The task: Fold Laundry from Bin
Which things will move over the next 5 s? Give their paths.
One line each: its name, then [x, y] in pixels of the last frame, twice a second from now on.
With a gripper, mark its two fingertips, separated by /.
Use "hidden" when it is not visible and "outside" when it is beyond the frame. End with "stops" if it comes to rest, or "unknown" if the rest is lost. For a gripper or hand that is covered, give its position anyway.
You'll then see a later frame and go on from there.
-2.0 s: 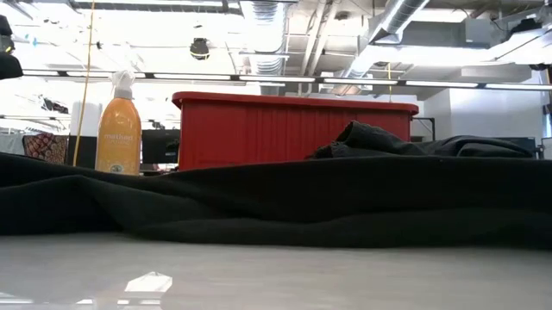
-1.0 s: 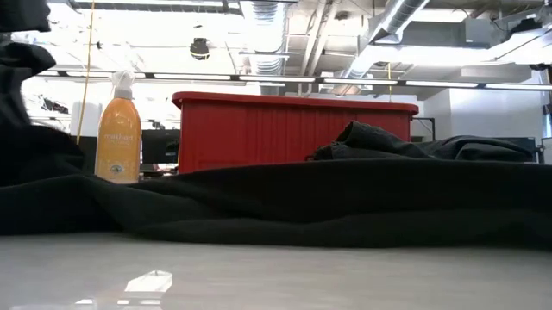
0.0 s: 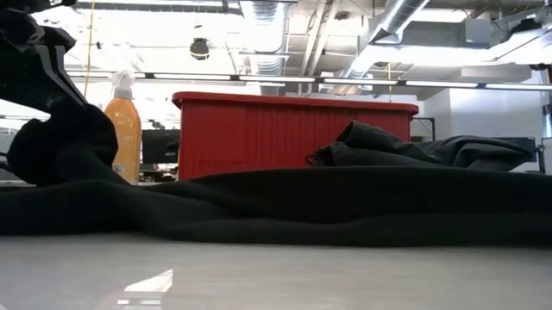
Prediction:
black pants: [272, 200] [272, 200] [272, 200] [271, 201] [267, 201] [262, 201] [262, 203] [266, 204] [267, 205] [270, 206] [275, 210]
robot's left gripper: [109, 104]/[109, 104] [107, 105]/[107, 105] [108, 102]/[108, 102] [108, 103]/[108, 103] [108, 103]/[108, 103] [105, 102]/[105, 102] outside outside outside [143, 51]/[138, 46] [190, 190]/[189, 190]

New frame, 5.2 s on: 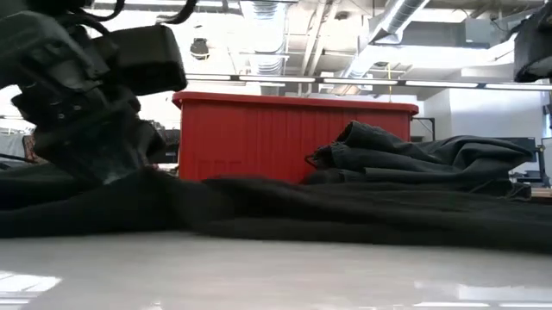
black pants: [278, 212] [293, 214] [292, 213] [292, 213] [292, 213] [292, 213] [292, 213] [292, 213] [303, 203] [310, 195] [295, 208]
robot's left gripper: [153, 209]/[153, 209] [87, 186]/[87, 186] [125, 162]/[125, 162] [192, 98]/[183, 96] [330, 19]/outside outside outside outside outside [516, 120]/[516, 120] [463, 157]/[463, 157]

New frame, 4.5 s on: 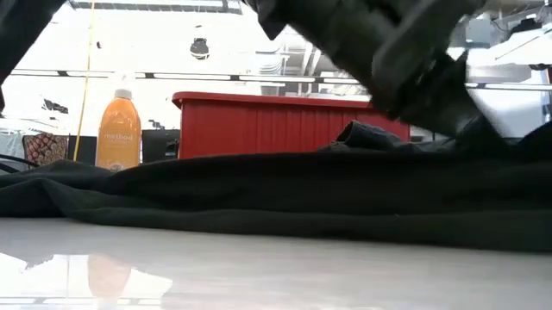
black pants: [310, 195] [295, 208] [292, 210] [292, 210] [293, 210] [296, 211] [298, 212] stops
robot's left gripper: [516, 120]/[516, 120] [463, 157]/[463, 157] [439, 176]/[439, 176] [431, 181]/[431, 181] [430, 182]/[430, 182] stops

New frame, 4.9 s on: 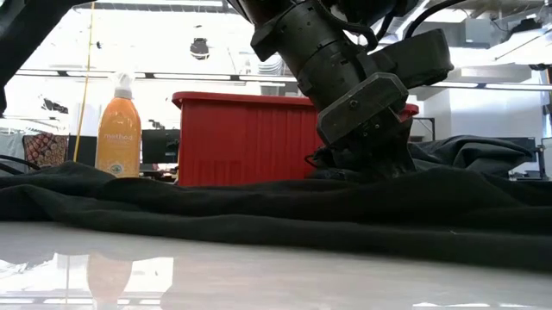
black pants: [300, 213] [301, 213] [302, 214] [306, 217] [306, 217] [306, 218] [306, 218] [307, 218] [314, 216] [322, 211] [334, 197]
robot's left gripper: [430, 186]/[430, 186] [430, 186]/[430, 186] [430, 188]/[430, 188] [432, 188]/[432, 188] [435, 187]/[435, 187] [454, 126]/[456, 124] [279, 151]/[264, 145] [195, 152]/[192, 151] [135, 211]/[135, 211] [132, 212]/[132, 212] [120, 214]/[120, 214]

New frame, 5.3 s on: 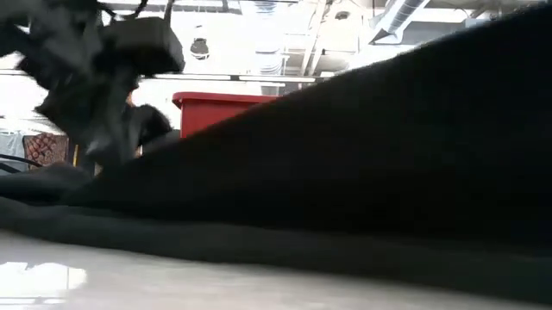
black pants: [349, 178] [328, 212] [314, 224] [309, 230] [298, 214] [286, 208] [286, 209] [286, 209] [293, 209] [309, 207] [326, 206]
robot's left gripper: [139, 168]/[139, 168] [119, 138]/[119, 138] [123, 153]/[123, 153] [90, 188]/[90, 188] [120, 187]/[120, 187] [135, 188]/[135, 188] [142, 180]/[136, 179] [152, 179]/[136, 174] [161, 153]/[146, 145] [223, 162]/[214, 154] [300, 205]/[301, 200]
robot's right gripper: outside outside outside outside [527, 239]/[515, 238] outside outside outside outside outside outside

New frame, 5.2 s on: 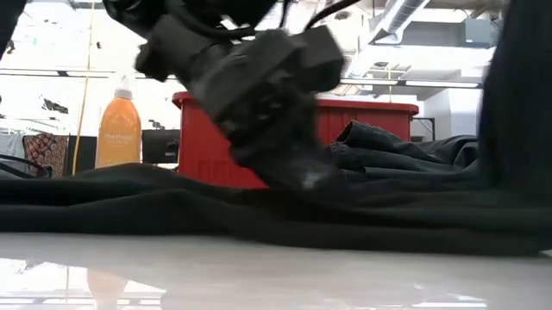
black pants: [332, 205] [326, 215] [323, 218] [323, 220] [323, 222] [339, 213] [342, 202] [299, 201] [285, 201] [289, 210] [293, 219]
robot's left gripper: [345, 202]/[352, 197] outside outside outside outside [302, 59]/[297, 56] outside outside outside outside outside
robot's right gripper: outside outside outside outside outside outside outside [255, 28]/[256, 33] outside/[237, 25] outside outside

